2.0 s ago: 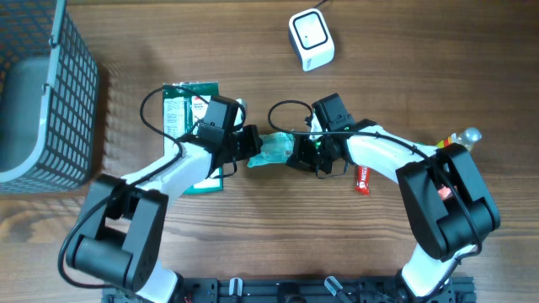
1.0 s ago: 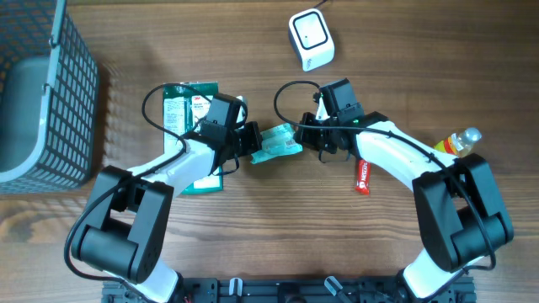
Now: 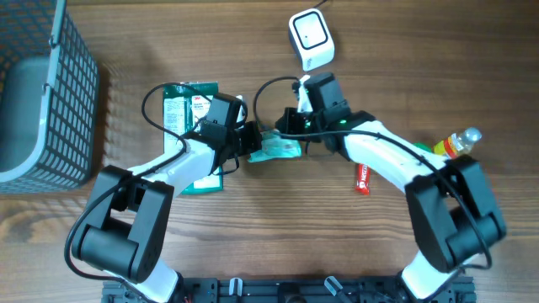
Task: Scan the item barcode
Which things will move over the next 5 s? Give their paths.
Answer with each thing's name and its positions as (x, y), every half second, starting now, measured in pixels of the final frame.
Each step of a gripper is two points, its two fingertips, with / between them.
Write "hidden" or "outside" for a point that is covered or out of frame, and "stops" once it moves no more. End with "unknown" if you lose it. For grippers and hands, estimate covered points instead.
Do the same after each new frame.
robot's left gripper: (258, 138)/(259, 138) (258, 138)/(259, 137) (251, 134)/(251, 134) (258, 138)/(258, 138) (260, 151)/(260, 151) (255, 153)/(255, 153) (252, 151)/(252, 151) (253, 152)/(253, 152) (246, 142)/(247, 142) (239, 155)/(239, 155) (249, 150)/(250, 150)
robot's right gripper: (277, 125)/(278, 125) (282, 131)/(283, 131) (285, 130)/(286, 130) (287, 129)/(287, 129) (288, 128)/(290, 129) (291, 147)/(293, 148) (266, 148)/(266, 148) (285, 176)/(285, 176) (295, 185)/(297, 185) (290, 135)/(290, 135) (298, 146)/(301, 147)

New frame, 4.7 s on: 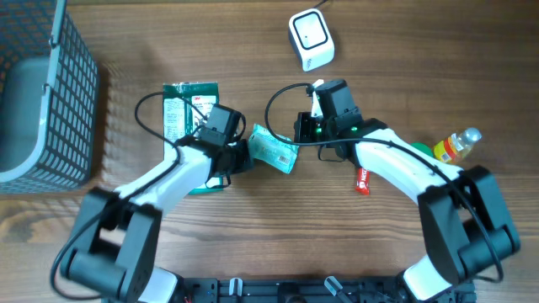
small teal wipes packet: (273, 149) (273, 148) (273, 147) (271, 148) (269, 149) (270, 149) (273, 145) (289, 110) (318, 36) (341, 66) (351, 88)
robot's left gripper: (244, 160)/(244, 160) (251, 144)/(252, 144) (228, 115)/(229, 114) (211, 142)/(216, 139) (206, 141)/(216, 138) (206, 141)/(216, 138) (205, 141)/(216, 138) (200, 142)/(218, 136) (146, 154)/(181, 133) (138, 157)/(170, 132) (138, 157)/(170, 132)
robot's right gripper: (296, 126)/(296, 126) (296, 164)/(300, 165) (280, 140)/(296, 141) (280, 142)/(294, 142) (273, 138)/(285, 139) (277, 143)/(285, 143) (275, 142)/(283, 142) (298, 103)/(298, 103) (327, 7)/(328, 6) (310, 28)/(311, 27) (380, 66)/(407, 63)

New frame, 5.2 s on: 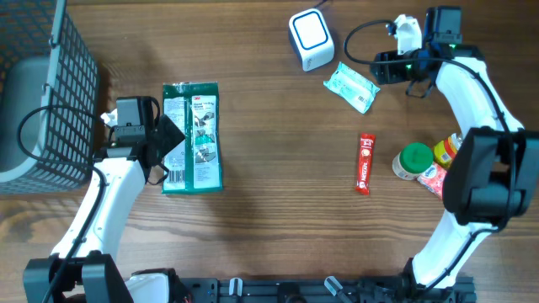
small teal wipes packet: (351, 88) (348, 93) (343, 89) (331, 48) (319, 15) (339, 82) (364, 150) (375, 152) (379, 150) stops
robot's right gripper: (371, 69)/(394, 65) (349, 98)/(361, 96) (353, 86)/(354, 86) outside (313, 17)/(314, 17) (341, 32)/(342, 31) (366, 144)/(368, 144) (338, 137)/(364, 137) (248, 135)/(272, 133) (204, 148)/(235, 138) (212, 149)/(243, 142)

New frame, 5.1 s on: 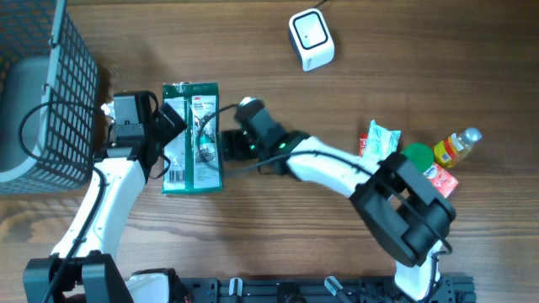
green 3M gloves package: (192, 138) (192, 138) (210, 134) (229, 130) (228, 134) (227, 135) (227, 135) (226, 137) (222, 143) (223, 140) (223, 137)
robot's left gripper: (143, 142)/(174, 117) (150, 139)/(150, 139) (181, 147)/(182, 147) (205, 148)/(205, 148) (192, 147)/(193, 146) (183, 130)/(190, 128) (199, 141)/(201, 140) stops
robot's right gripper: (221, 143)/(251, 139) (250, 129)/(279, 131) (264, 125)/(290, 130) (260, 135)/(286, 139) (229, 174)/(256, 171) (247, 152)/(274, 152) (247, 153)/(274, 151) (231, 152)/(248, 155) (218, 165)/(227, 167) (228, 148)/(240, 155) (239, 142)/(254, 150)

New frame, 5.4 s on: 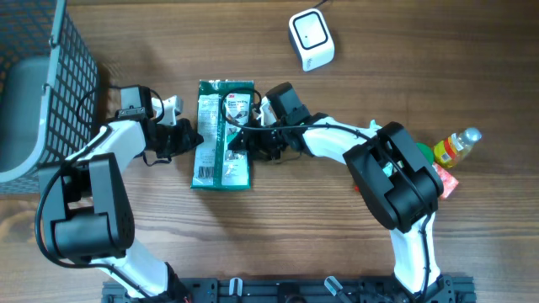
green 3M gloves package: (223, 135) (223, 134) (223, 133) (225, 124) (216, 85) hidden (291, 3) (285, 6) (280, 17) (284, 17) (298, 70)
robot's left gripper: (199, 141)/(202, 141) (199, 141)/(202, 140) (199, 141)/(201, 140) (157, 135)/(168, 129) (172, 132)/(190, 127) (170, 130)/(207, 126) stops
robot's right gripper: (230, 148)/(240, 154) (227, 146)/(236, 150) (224, 151)/(225, 151) (231, 154)/(231, 153) (247, 95)/(247, 94) (273, 41)/(273, 40) outside (300, 11)/(300, 11) (293, 31)/(293, 31) (291, 24)/(292, 23) (301, 51)/(302, 51)

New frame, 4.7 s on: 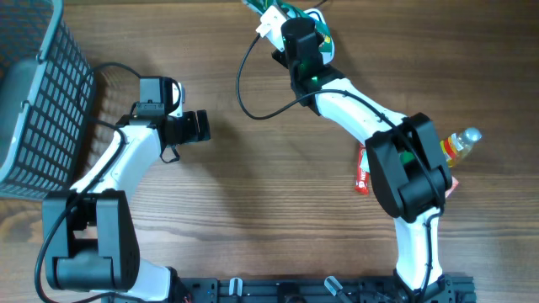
green 3M gloves package: (288, 13) (305, 108) (303, 186) (319, 186) (326, 172) stops
robot's left gripper: (169, 131)/(206, 126) (169, 131)/(206, 127) (169, 131)/(206, 126) (169, 131)/(206, 126) (169, 132)/(206, 128) (156, 104)/(197, 101) stops
robot's right gripper: (291, 26)/(291, 25) (311, 126)/(316, 122) (301, 155)/(308, 152) (305, 189)/(306, 188) (301, 163)/(318, 157) (273, 145)/(309, 134) (274, 143)/(309, 133) (302, 94)/(349, 78) (410, 137)/(467, 131) (406, 151)/(468, 142) (378, 159)/(425, 151)

